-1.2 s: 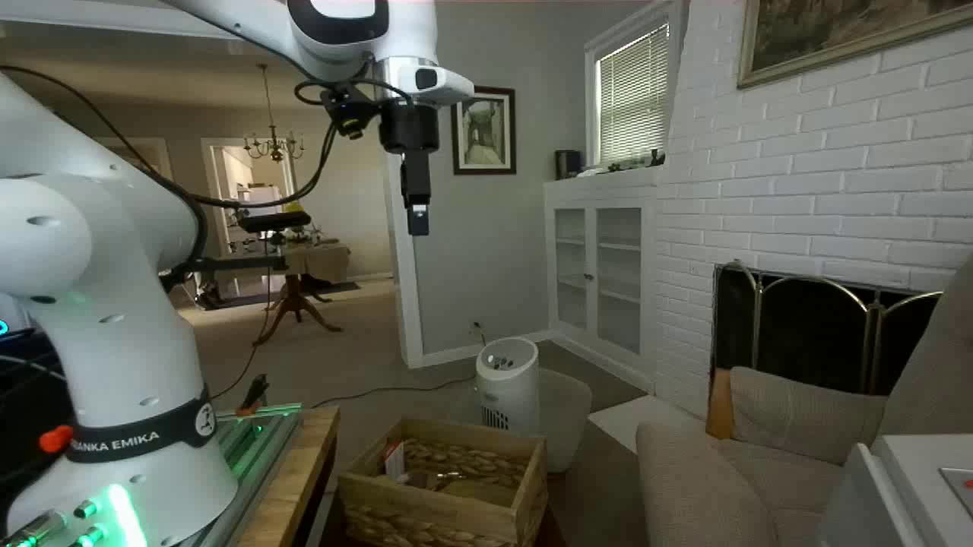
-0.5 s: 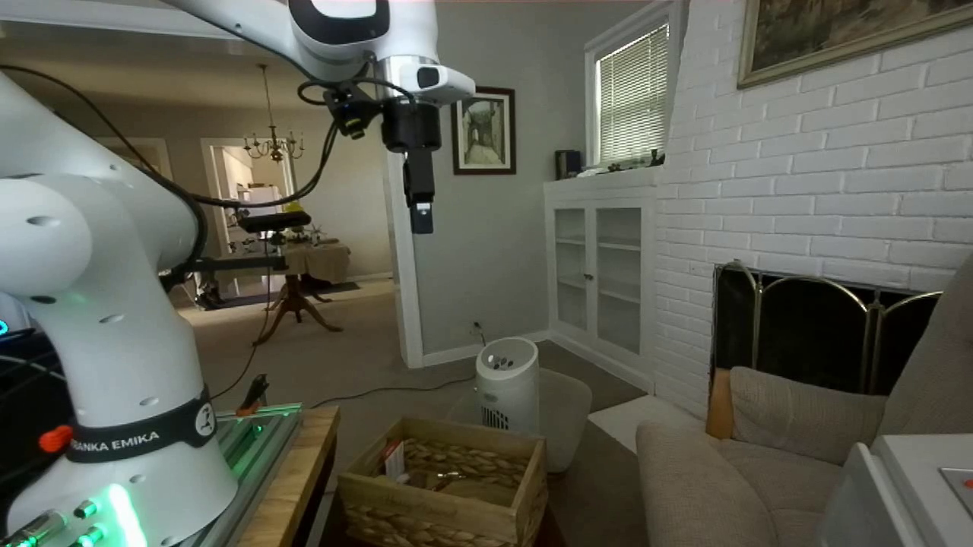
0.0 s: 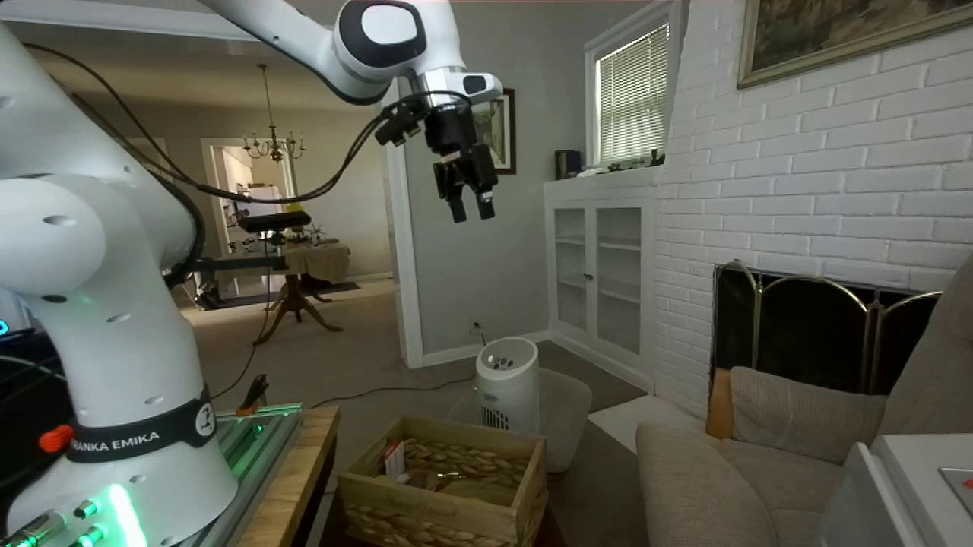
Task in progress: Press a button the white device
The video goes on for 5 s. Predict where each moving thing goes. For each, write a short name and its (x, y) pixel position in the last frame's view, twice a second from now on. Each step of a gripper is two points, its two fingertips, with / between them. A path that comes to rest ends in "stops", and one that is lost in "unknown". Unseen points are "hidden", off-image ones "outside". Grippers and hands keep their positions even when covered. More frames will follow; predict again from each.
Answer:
gripper: (488, 218)/(463, 222) (508, 236)/(475, 240) (516, 252)/(481, 255) (518, 263)/(482, 264) (519, 287)/(485, 286) (509, 313)/(493, 310) (500, 324)/(499, 324) (502, 337)/(501, 337) (502, 350)/(502, 350) stops

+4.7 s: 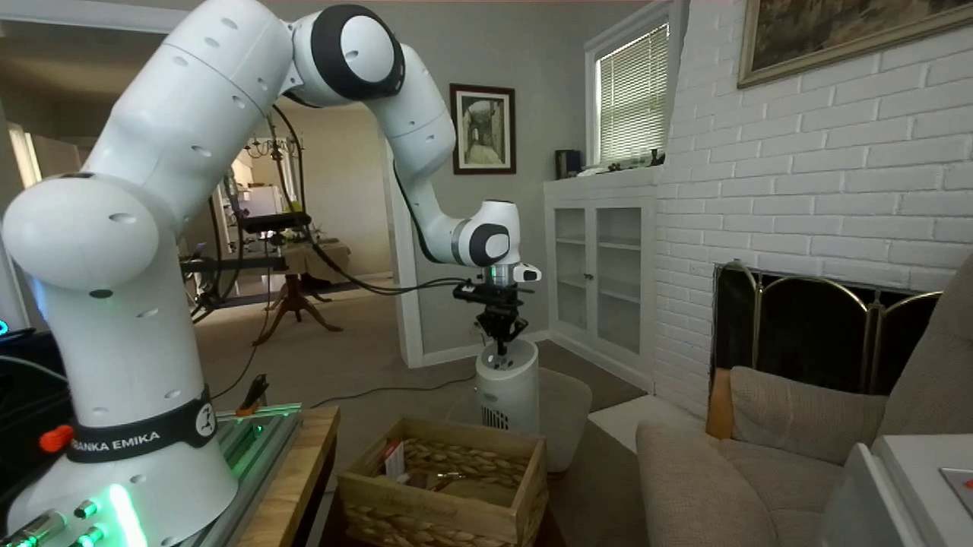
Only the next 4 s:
gripper: (503, 354)/(503, 354) (503, 357)/(503, 357) (504, 358)/(504, 358) (504, 358)/(503, 358) (502, 356)/(501, 356) (505, 348)/(505, 348) (495, 322)/(486, 320) (485, 291)/(462, 288) (481, 280)/(453, 276)

